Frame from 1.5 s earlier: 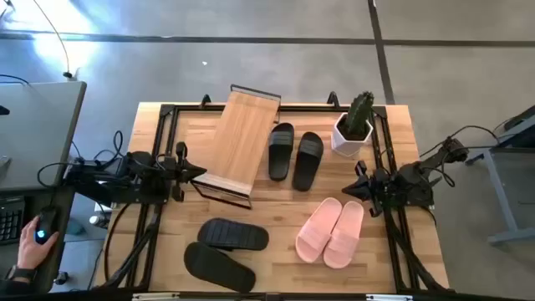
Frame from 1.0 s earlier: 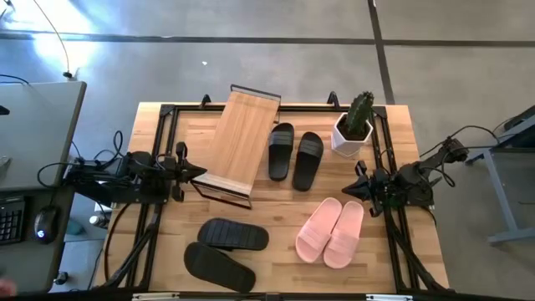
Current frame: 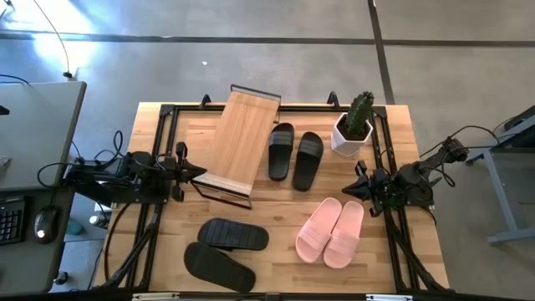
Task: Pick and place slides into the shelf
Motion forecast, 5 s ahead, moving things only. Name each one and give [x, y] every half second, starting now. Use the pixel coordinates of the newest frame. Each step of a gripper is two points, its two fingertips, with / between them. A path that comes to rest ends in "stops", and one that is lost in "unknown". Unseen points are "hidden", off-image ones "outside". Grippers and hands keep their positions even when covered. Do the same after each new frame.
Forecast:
robot's left gripper: [207, 171]/[207, 171] [207, 171]/[207, 171] [205, 173]/[205, 173] [140, 184]/[140, 184] [141, 192]/[141, 192] [148, 193]/[148, 193] [158, 196]/[158, 196] [165, 199]/[165, 199] stops
robot's right gripper: [342, 191]/[342, 191] [342, 191]/[342, 191] [342, 184]/[342, 184] [355, 173]/[355, 173] [352, 169]/[352, 168] [327, 172]/[327, 172] [315, 166]/[317, 161] [314, 161]/[316, 156] [311, 159]/[315, 151] [312, 153]/[317, 145] [312, 150]/[315, 146]

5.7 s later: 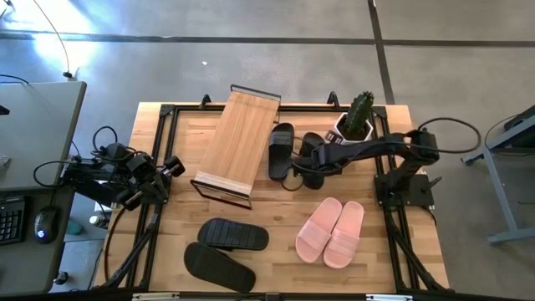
black slide sandal: [313, 160] [309, 155] [295, 154] [267, 148] [253, 124] [243, 122] [243, 124] [246, 126] stops
robot's left gripper: [167, 199]/[167, 199] [172, 197]/[172, 197] [173, 196]/[173, 196] [174, 195]/[174, 196] [176, 196]/[176, 196] [184, 197]/[184, 197] [186, 196]/[186, 196] [187, 194]/[187, 195] stops
robot's right gripper: [321, 148]/[321, 148] [320, 144]/[320, 144] [302, 136]/[302, 136] [263, 132]/[263, 132] [247, 112]/[247, 112] [238, 110]/[238, 110] [238, 112]/[238, 112] [242, 118]/[242, 118] [243, 121]/[242, 120] [246, 120]/[243, 114] [250, 122]/[247, 116]

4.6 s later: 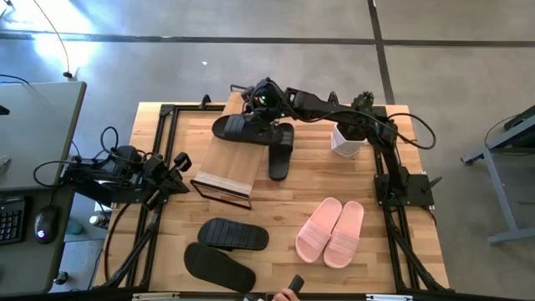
black slide sandal: [281, 151] [281, 151] [281, 151] [281, 151] [281, 151] [281, 151] [281, 151] [279, 150] [284, 153] [291, 161] [307, 181]
robot's right gripper: [247, 121]/[243, 115] [252, 123]/[248, 117] [279, 124]/[276, 117] [317, 153]/[318, 145] [305, 161]/[309, 156] [292, 150]/[296, 145] [287, 149]/[291, 144] [285, 145]/[288, 140] [288, 142]/[288, 142] [299, 148]/[299, 148] [316, 166]/[316, 166]

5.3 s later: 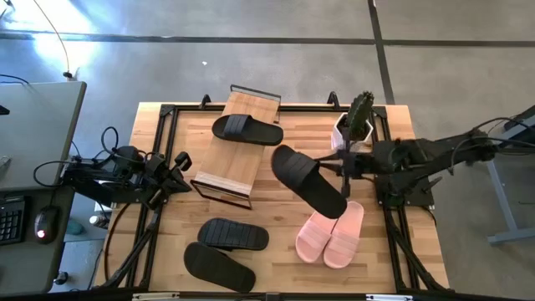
black slide sandal: [308, 181] [270, 156] [246, 162] [240, 158] [235, 154] stops
robot's left gripper: [191, 191]/[191, 191] [191, 190]/[191, 190] [192, 190]/[192, 190] [192, 190]/[192, 190] [192, 190]/[192, 190] [192, 190]/[192, 190] [192, 190]/[192, 190] [192, 190]/[192, 190] [192, 190]/[192, 190] [202, 166]/[202, 166] [199, 159]/[199, 159]
robot's right gripper: [314, 161]/[314, 161] [269, 138]/[269, 138] [241, 148]/[241, 148] [234, 141]/[234, 141] [231, 141]/[231, 141] [232, 138]/[232, 138] [233, 140]/[231, 137] [236, 138]/[234, 134] [243, 134]/[241, 130] [272, 139]/[272, 139] [284, 150]/[284, 150]

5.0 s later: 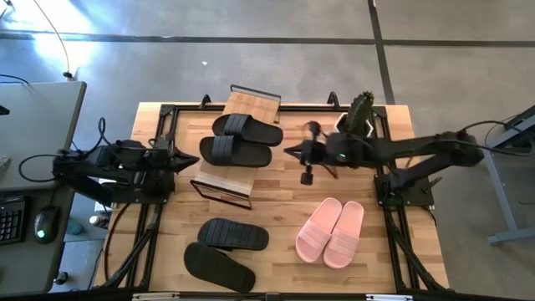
robot's left gripper: [199, 159]/[199, 159] [192, 148]/[192, 148] [194, 146]/[194, 146] [192, 142]/[192, 142] [190, 139]/[190, 139] [185, 130]/[185, 130] [181, 130]/[181, 130] [186, 133]/[186, 133] [187, 134]/[187, 134] [188, 138]/[188, 138] [189, 140]/[189, 140]
robot's right gripper: [284, 150]/[284, 150] [282, 158]/[282, 158] [274, 157]/[274, 157] [273, 160]/[273, 160] [270, 164]/[270, 164] [280, 154]/[280, 154] [282, 135]/[282, 135] [277, 119]/[277, 119] [279, 120]/[279, 120] [286, 131]/[286, 131] [280, 136]/[280, 136]

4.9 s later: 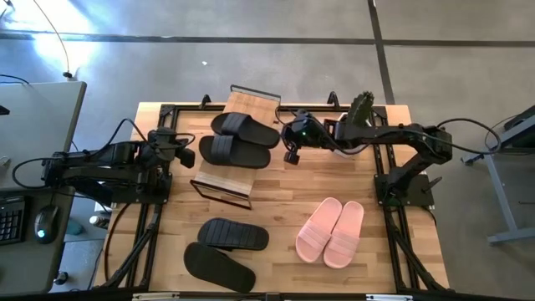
pink slide sandal: [318, 230] [318, 230] [318, 230] [318, 230] [318, 230] [318, 230] [318, 230] [318, 230] [315, 228] [310, 214] [324, 185]
robot's left gripper: [188, 140]/[189, 140] [189, 140]/[189, 140] [189, 140]/[189, 140] [190, 141]/[190, 141] [194, 148]/[194, 148] stops
robot's right gripper: [281, 136]/[281, 136] [278, 136]/[278, 136] [281, 134]/[281, 134] [300, 142]/[300, 142] [333, 184]/[333, 184] [335, 226]/[338, 222] [324, 232]/[327, 228] [321, 236]/[323, 232] [317, 240]/[318, 238] [302, 229]/[302, 229] [325, 189]/[325, 189]

